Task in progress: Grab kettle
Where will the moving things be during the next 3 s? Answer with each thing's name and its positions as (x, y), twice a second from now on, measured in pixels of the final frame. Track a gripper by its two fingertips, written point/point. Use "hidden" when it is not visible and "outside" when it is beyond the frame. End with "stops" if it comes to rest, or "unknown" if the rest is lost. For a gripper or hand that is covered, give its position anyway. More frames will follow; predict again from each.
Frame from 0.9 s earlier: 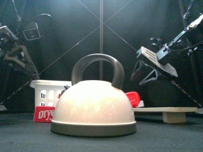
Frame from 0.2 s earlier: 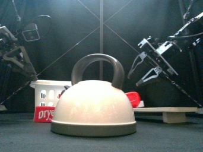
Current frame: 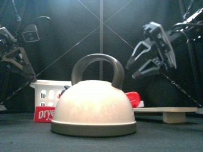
cream kettle with gray handle: (94, 99) (94, 99) (94, 99) (94, 99) (94, 99) (97, 99) (99, 99)
right gripper: (127, 68)/(133, 77) (115, 47)/(120, 60) (105, 46)/(110, 58) (99, 46)/(105, 58) (98, 56)/(105, 66) (102, 68)/(107, 75) (104, 70)/(107, 74)

